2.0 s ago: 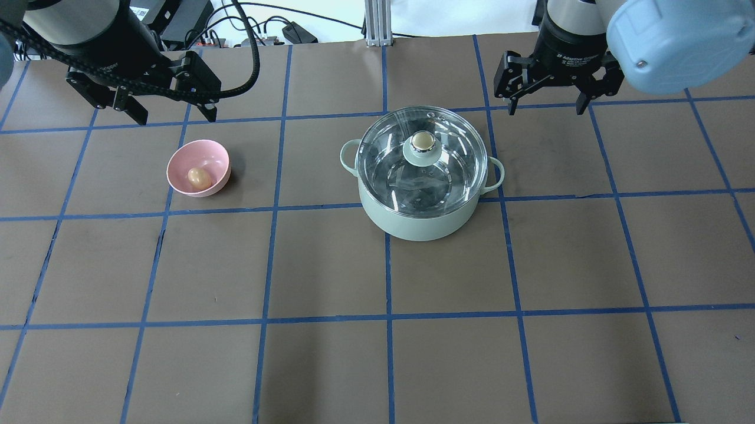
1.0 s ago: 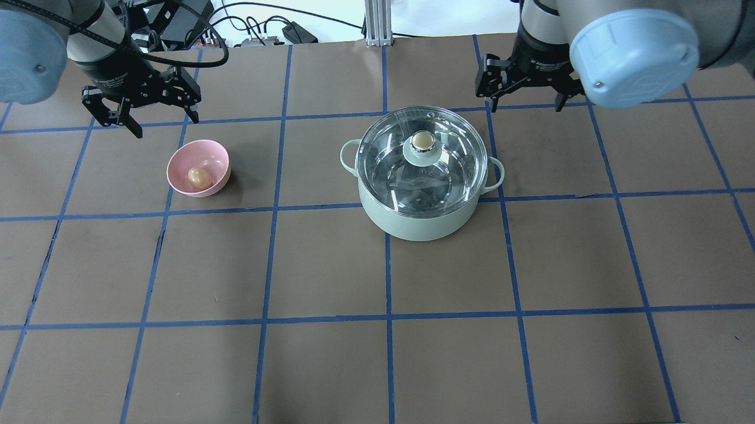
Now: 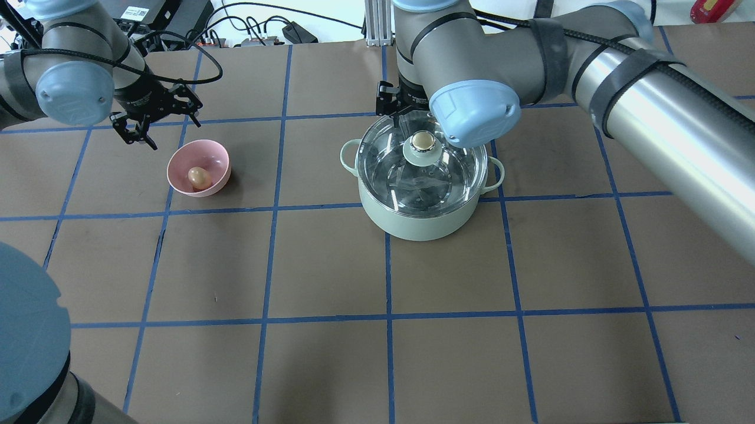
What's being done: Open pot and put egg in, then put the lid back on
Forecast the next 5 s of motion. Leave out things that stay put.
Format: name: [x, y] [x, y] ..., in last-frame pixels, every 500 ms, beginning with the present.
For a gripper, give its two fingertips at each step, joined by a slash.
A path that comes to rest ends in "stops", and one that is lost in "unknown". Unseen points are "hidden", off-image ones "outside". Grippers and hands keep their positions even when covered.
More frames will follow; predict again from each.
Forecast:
glass pot lid: [422, 161] [422, 161] [422, 161] [430, 148] [438, 135] [492, 116] [562, 95] [602, 95] [600, 98] [598, 100] [596, 104]
brown egg: [199, 178] [199, 178] [199, 178] [199, 178] [199, 178] [201, 175] [204, 172] [177, 157] [181, 124] [225, 121] [313, 135]
robot's left gripper: [162, 153]/[199, 130] [175, 173]/[209, 148] [182, 182]/[215, 157] [188, 187]/[219, 165] [191, 188]/[220, 166] [198, 186]/[218, 171] [197, 181]/[214, 169] [176, 170]/[194, 158] [173, 139]/[196, 128] [251, 138]/[276, 129] [302, 145]/[328, 141]
robot's right gripper: [397, 133]/[446, 136] [398, 145]/[445, 147] [401, 151]/[446, 154] [409, 146]/[435, 148] [417, 128]/[443, 129] [488, 96]/[517, 93] [566, 80]/[597, 75] [592, 83]/[622, 76] [591, 86]/[621, 78] [588, 89]/[618, 82] [587, 91]/[616, 84]

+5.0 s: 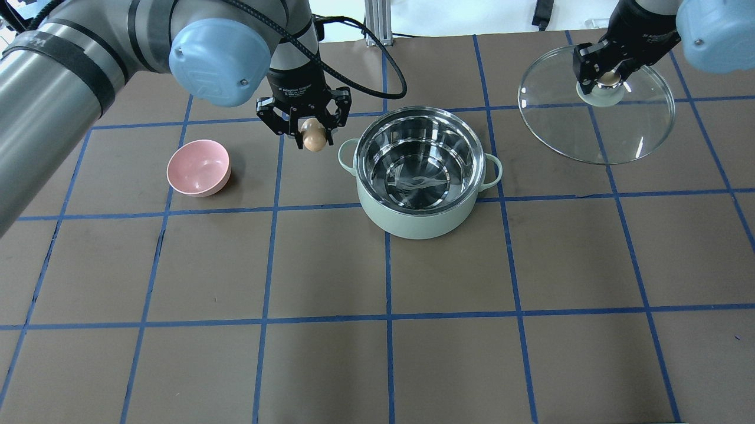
brown egg: [313, 135] [350, 137] [373, 139] [392, 152] [412, 164] [416, 173] [415, 178] [416, 182] [422, 183] [430, 183] [437, 184]
robot's left gripper: [302, 145]/[328, 141] [337, 143]/[362, 141] [375, 146]/[399, 146] [396, 157]/[419, 157] [406, 169]/[428, 169] [406, 176]/[428, 176] [406, 180]/[428, 181] [407, 183]/[429, 183] [409, 183]/[431, 183] [402, 172]/[441, 172] [392, 142]/[441, 142]
robot's right gripper: [587, 91]/[616, 84] [585, 94]/[614, 87] [585, 94]/[613, 87] [589, 96]/[617, 88] [587, 98]/[615, 89] [582, 97]/[609, 89] [581, 97]/[608, 87] [582, 96]/[609, 86] [576, 100]/[602, 91] stops

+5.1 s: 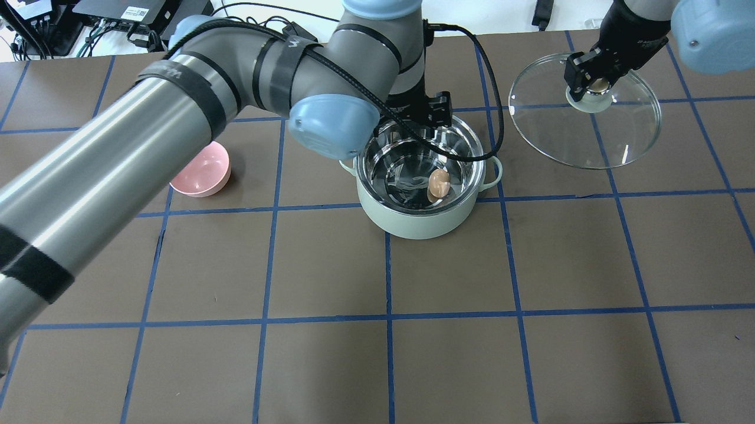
glass pot lid: [585, 110] [563, 112] [506, 126] [445, 148] [422, 162] [414, 168] [414, 166] [417, 165] stops
robot's left gripper: [382, 133]/[432, 133] [269, 90]/[322, 83] [130, 72]/[190, 59] [89, 82]/[155, 70] [157, 103]/[222, 96] [162, 126]/[226, 119] [152, 129]/[216, 122] [148, 130]/[213, 123] stops
robot's right gripper: [577, 99]/[603, 90] [561, 98]/[589, 92] [489, 113]/[517, 109] [433, 134]/[461, 132] [409, 152]/[435, 150] [403, 157]/[429, 155] [403, 154]/[429, 152] [407, 153]/[433, 150] [408, 153]/[433, 150] [406, 149]/[431, 146] [407, 147]/[432, 144]

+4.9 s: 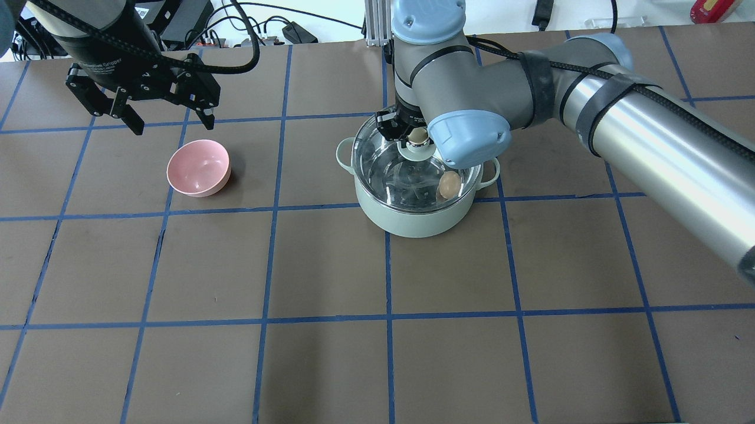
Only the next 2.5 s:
robot's right gripper: [406, 147]/[431, 144] [400, 146]/[442, 141] [420, 131]/[472, 126] [496, 111]/[557, 107] [516, 115]/[580, 110] [515, 118]/[579, 114]

